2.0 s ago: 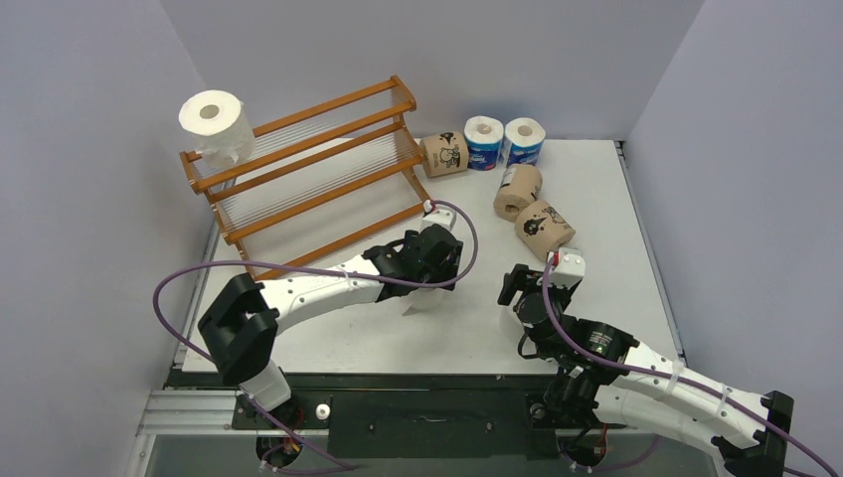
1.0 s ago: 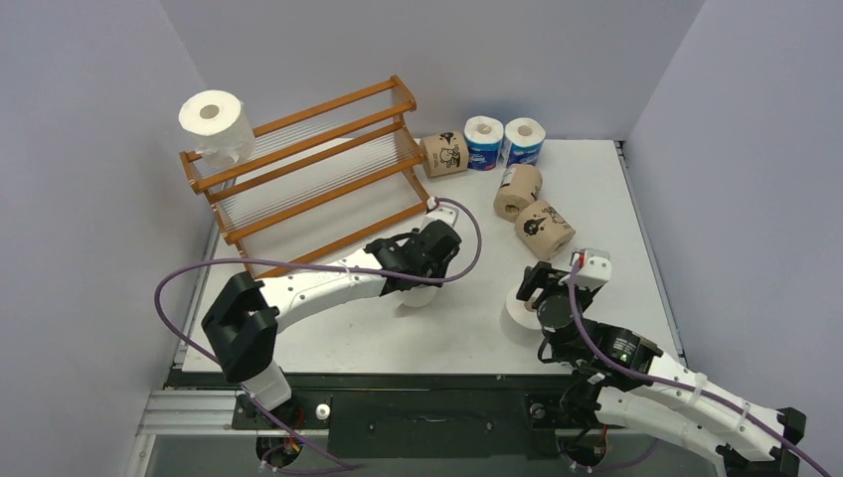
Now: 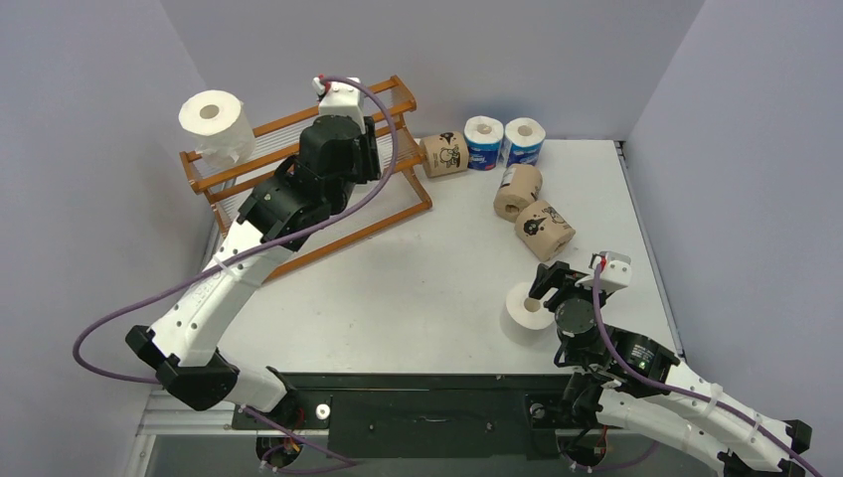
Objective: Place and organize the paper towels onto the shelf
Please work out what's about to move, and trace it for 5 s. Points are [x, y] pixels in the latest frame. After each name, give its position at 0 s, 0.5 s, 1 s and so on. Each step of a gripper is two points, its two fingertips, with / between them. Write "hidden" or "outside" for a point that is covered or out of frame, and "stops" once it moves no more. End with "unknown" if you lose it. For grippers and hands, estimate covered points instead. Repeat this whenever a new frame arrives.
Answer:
robot's left gripper: [361, 148]/[375, 148] [314, 112]/[329, 110] [290, 89]/[304, 86] [286, 93]/[299, 89] [283, 93]/[296, 89] [287, 94]/[301, 89] [280, 94]/[309, 84] [276, 94]/[313, 82] stops

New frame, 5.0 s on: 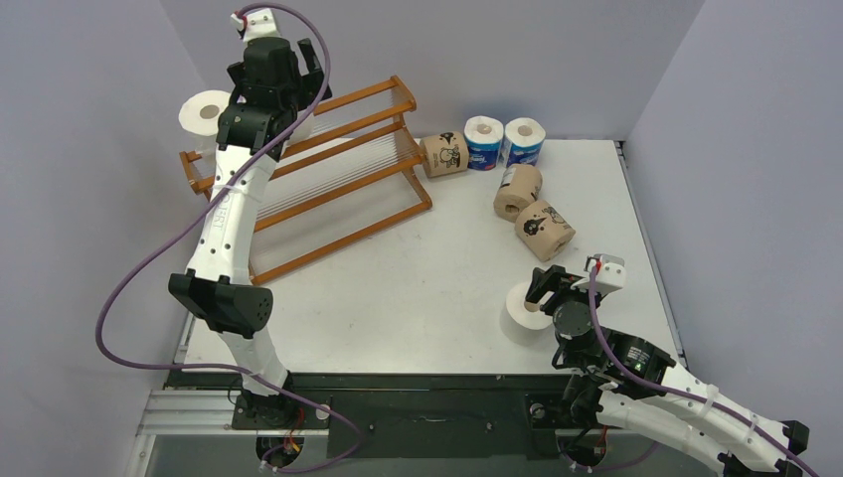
robot's left gripper: [276, 93]/[318, 78] [286, 90]/[329, 76] [304, 85]/[352, 75] [336, 155]/[382, 155] [367, 236]/[406, 239] [377, 291]/[412, 294] [375, 294]/[408, 296] [376, 297]/[409, 299] stops
robot's right gripper: [537, 268]/[563, 276] [537, 268]/[563, 276] [536, 269]/[562, 276] [531, 269]/[557, 276] [534, 254]/[560, 263] [518, 267]/[543, 274] [515, 276]/[540, 282] [511, 282]/[531, 287] [502, 290]/[521, 293] stops

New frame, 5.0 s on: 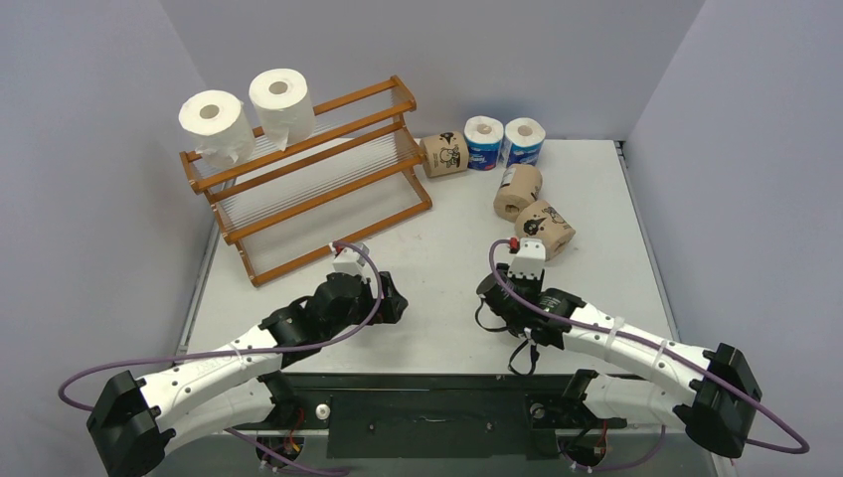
robot's left gripper: [375, 302]/[408, 303] [375, 302]/[408, 303] [375, 302]/[408, 303] [375, 303]/[408, 304] [374, 304]/[407, 305] [349, 299]/[384, 296] [327, 295]/[361, 287] [328, 296]/[364, 288] [364, 276]/[400, 277] [432, 266]/[467, 277] [450, 271]/[480, 281]
robot's right gripper: [502, 292]/[516, 294] [493, 303]/[513, 305] [494, 303]/[518, 306] [498, 313]/[519, 315] [494, 315]/[508, 316] [447, 286]/[461, 285] [421, 276]/[434, 274] [410, 273]/[436, 272] [467, 253]/[495, 259] [504, 280]/[529, 288] [512, 283]/[536, 291]

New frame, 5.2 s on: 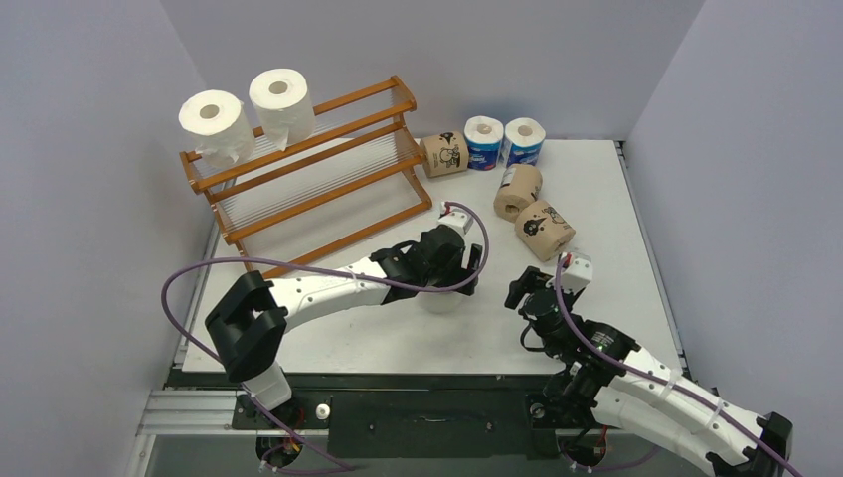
robot's left gripper: [450, 272]/[478, 281] [450, 277]/[473, 285] [452, 277]/[466, 283] [453, 279]/[463, 283] [448, 218]/[459, 222] [396, 119]/[409, 120] [374, 88]/[388, 88] [362, 82]/[375, 81] [356, 79]/[369, 78] [352, 79]/[364, 78] [350, 78]/[365, 77]

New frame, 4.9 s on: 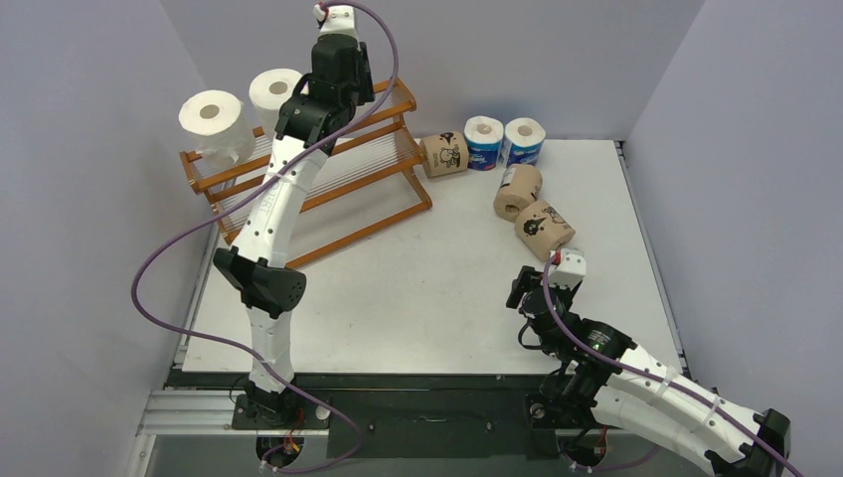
robot's left gripper: [351, 78]/[364, 77] [345, 77]/[368, 74] [344, 74]/[372, 70] [346, 71]/[380, 66] [346, 69]/[385, 64] [347, 68]/[389, 62] [351, 68]/[393, 63] [357, 73]/[404, 71] [350, 174]/[392, 171] [328, 249]/[365, 242] [332, 278]/[368, 270]
robot's right gripper: [517, 281]/[540, 286] [517, 281]/[540, 286] [517, 281]/[541, 286] [517, 281]/[541, 286] [517, 281]/[540, 287] [517, 281]/[540, 287] [517, 281]/[540, 287] [517, 279]/[540, 284] [505, 255]/[528, 261] [461, 181]/[487, 188] [403, 109]/[422, 109]

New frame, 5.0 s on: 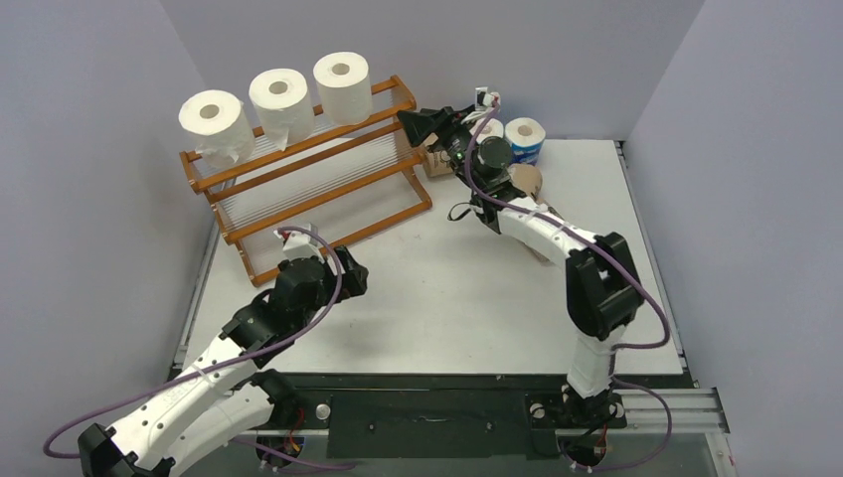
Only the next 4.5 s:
robot's left gripper: [332, 278]/[368, 270] [331, 288]/[366, 280] [332, 291]/[367, 283] [334, 293]/[368, 285] [344, 288]/[377, 281] [361, 288]/[392, 282] [361, 292]/[391, 285] [359, 294]/[389, 287] stops
robot's right gripper: [403, 109]/[421, 108] [386, 100]/[403, 97] [365, 84]/[385, 78] [364, 112]/[385, 107] [498, 109]/[531, 127] [575, 222]/[590, 248] [569, 227]/[574, 250] [560, 222]/[562, 241] [557, 221]/[557, 236] [558, 223]/[558, 230]

